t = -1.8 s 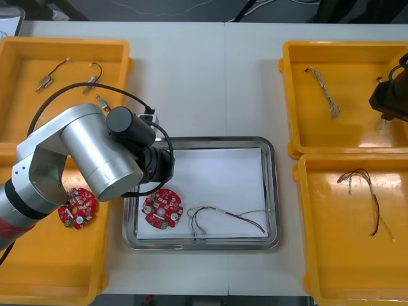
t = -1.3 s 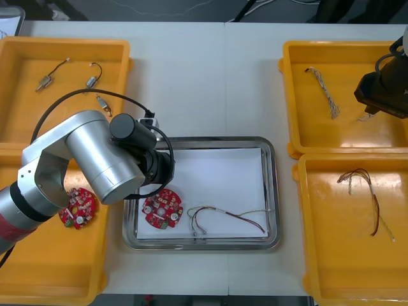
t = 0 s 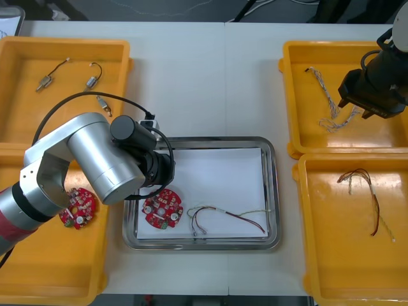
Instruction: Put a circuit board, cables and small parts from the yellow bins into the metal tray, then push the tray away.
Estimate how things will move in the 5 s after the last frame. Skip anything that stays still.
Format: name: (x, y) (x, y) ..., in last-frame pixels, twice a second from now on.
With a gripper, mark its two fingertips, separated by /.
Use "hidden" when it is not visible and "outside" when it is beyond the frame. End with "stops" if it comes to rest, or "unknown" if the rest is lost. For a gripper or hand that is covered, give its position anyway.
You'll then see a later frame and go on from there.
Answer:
grey twisted cable: (349, 112) (349, 112) (349, 112) (349, 112) (349, 112) (350, 113) (354, 107) (364, 100) (353, 107) (310, 129) (259, 154)
robot's left gripper: (168, 173)/(149, 173) (157, 166)/(137, 167) (140, 144)/(118, 148) (127, 119)/(104, 125) (94, 99)/(71, 106) (71, 90)/(48, 96) (60, 78)/(37, 86) (66, 78)/(45, 88) (88, 81)/(70, 92) (101, 80)/(85, 91) (105, 93)/(89, 102)
robot's right gripper: (342, 106)/(362, 116) (348, 106)/(367, 117) (352, 114)/(369, 126) (347, 114)/(363, 125) (343, 117)/(359, 128) (350, 122)/(351, 122) (354, 110)/(355, 111) (370, 98)/(371, 98) (356, 103)/(357, 103) (317, 130)/(317, 129) (265, 160)/(265, 160)

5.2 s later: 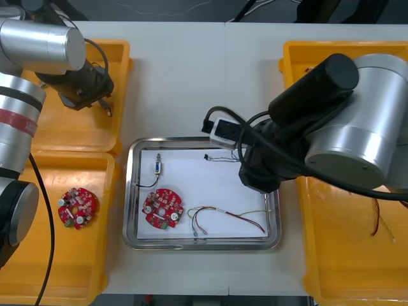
small metal solenoid with wire: (104, 105) (104, 105) (104, 105) (104, 106) (102, 106) (93, 97) (80, 93) (75, 99) (74, 108) (76, 126) (102, 141)
grey twisted cable: (238, 164) (226, 170) (222, 175) (228, 174) stops
robot's left gripper: (108, 95)/(92, 105) (113, 100)/(97, 109) (110, 103)/(100, 108) (107, 104)/(103, 106) (106, 106)/(102, 108) (100, 97)/(96, 99) (80, 89)/(76, 89) (78, 93)/(73, 93) (79, 106)/(74, 106) (76, 122)/(71, 122) (103, 140)/(98, 140)
robot's right gripper: (244, 165)/(244, 165) (228, 167)/(228, 166) (221, 171)/(221, 171) (229, 170)/(229, 169) (234, 178)/(232, 158) (241, 164)/(241, 144) (254, 149)/(262, 130) (266, 120)/(285, 108) (303, 112)/(326, 111) (337, 129)/(360, 133) (360, 142)/(385, 145)

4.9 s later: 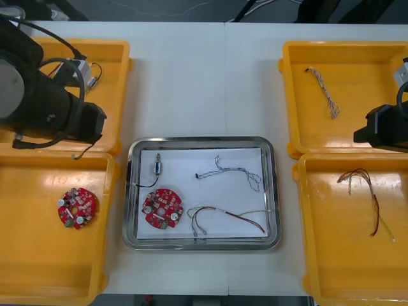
small metal solenoid with wire: (95, 136) (127, 157) (153, 165) (163, 171) (171, 174) (174, 173) stops
robot's left gripper: (97, 135)/(92, 134) (129, 158)/(124, 159) (154, 157)/(149, 157) (170, 162)/(166, 161) (177, 173)/(173, 173) (179, 171)/(175, 171) (183, 171)/(171, 171) (187, 171)/(167, 170) (177, 162)/(156, 162) (138, 147)/(115, 148) (97, 133)/(73, 133)
robot's right gripper: (355, 139)/(379, 143) (381, 157)/(407, 161) (392, 172)/outside (390, 167)/outside (389, 165)/outside (389, 164)/outside (389, 164)/outside (389, 164)/outside (387, 165)/outside (379, 166)/(403, 167) (334, 172)/(356, 165)

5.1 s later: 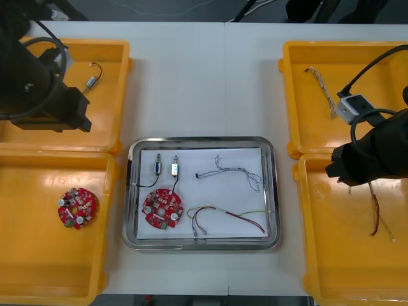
metal tray lined with white paper: (201, 193) (201, 193) (201, 193) (201, 193) (201, 193) (201, 193) (201, 192) (201, 192) (204, 186) (203, 180) (203, 163)
round red circuit board: (163, 208) (163, 208) (163, 208) (163, 208) (163, 208) (163, 208) (163, 208) (163, 207) (165, 198) (164, 192) (164, 176)
red, black and yellow cable: (224, 218) (224, 218) (224, 218) (224, 218) (224, 218) (224, 218) (224, 217) (224, 217) (226, 212) hidden (224, 189)
small metal solenoid with wire: (156, 170) (156, 170) (156, 170) (156, 170) (156, 170) (156, 170) (156, 169) (156, 169) (162, 161) (161, 155) (162, 140)
small metal solenoid with wire: (175, 172) (175, 172) (175, 172) (175, 172) (175, 172) (175, 172) (175, 171) (175, 171) (180, 163) (179, 157) (179, 143)
grey twisted cable: (230, 172) (230, 172) (230, 172) (230, 172) (230, 172) (230, 172) (230, 171) (230, 171) (233, 168) (232, 163) (231, 148)
robot's left gripper: (88, 129)/(64, 130) (51, 136)/(28, 136) (43, 151)/(20, 150) (43, 157)/(20, 157) (41, 158)/(18, 157) (41, 158)/(17, 157) stops
robot's right gripper: (328, 173)/(349, 166) (272, 187)/(289, 173) (221, 206)/(234, 186) (204, 228)/(212, 205) (199, 245)/(203, 222) (201, 254)/(202, 231) (203, 253)/(204, 230) (203, 252)/(205, 229) (203, 243)/(203, 236) (201, 237)/(201, 230) (199, 218)/(199, 211)

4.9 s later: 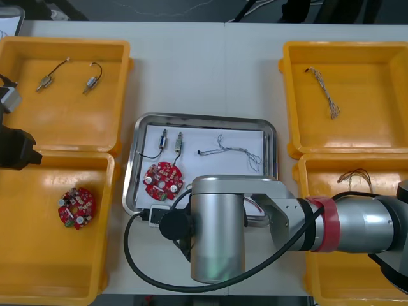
metal tray lined with white paper: (202, 168) (206, 143) (206, 122) (207, 105) (207, 86) (205, 70) (204, 60) (205, 56) stops
round red circuit board: (163, 181) (169, 156) (170, 136) (171, 118) (173, 99) (172, 82) (171, 73) (172, 69) stops
red, black and yellow cable: (223, 194) (226, 168) (226, 146) (226, 127) (226, 108) (226, 96) hidden (224, 76) (224, 76) (224, 76) hidden
small metal solenoid with wire: (161, 145) (166, 122) (167, 104) (168, 87) (170, 70) (169, 55) (169, 45) (169, 41) stops
small metal solenoid with wire: (178, 147) (183, 124) (184, 105) (185, 89) (186, 71) (185, 56) (184, 47) (184, 43) stops
grey twisted cable: (231, 152) (234, 129) (233, 108) (233, 92) (233, 75) (231, 60) (230, 51) (230, 46) (230, 46) (230, 46) hidden
robot's right gripper: (199, 223)/(200, 216) (204, 194)/(205, 188) (206, 169)/(207, 164) (206, 151)/(207, 146) (206, 131)/(207, 126) (205, 110)/(205, 106) (202, 97)/(203, 93) (203, 96)/(204, 88) (203, 107)/(205, 88) (206, 120)/(207, 101) (205, 130)/(213, 109)

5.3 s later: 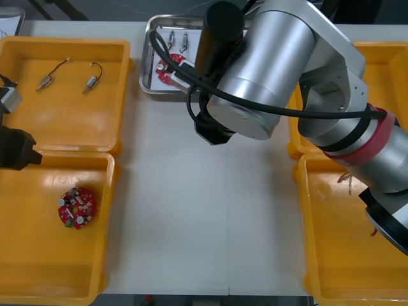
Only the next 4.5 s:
robot's right gripper: (209, 130)/(224, 111) (259, 134)/(279, 123) (319, 137)/(342, 133) (362, 144)/(388, 145) (378, 153)/(403, 157) (378, 157)/(404, 160) (371, 170)/(396, 173) (368, 169)/(392, 172) stops

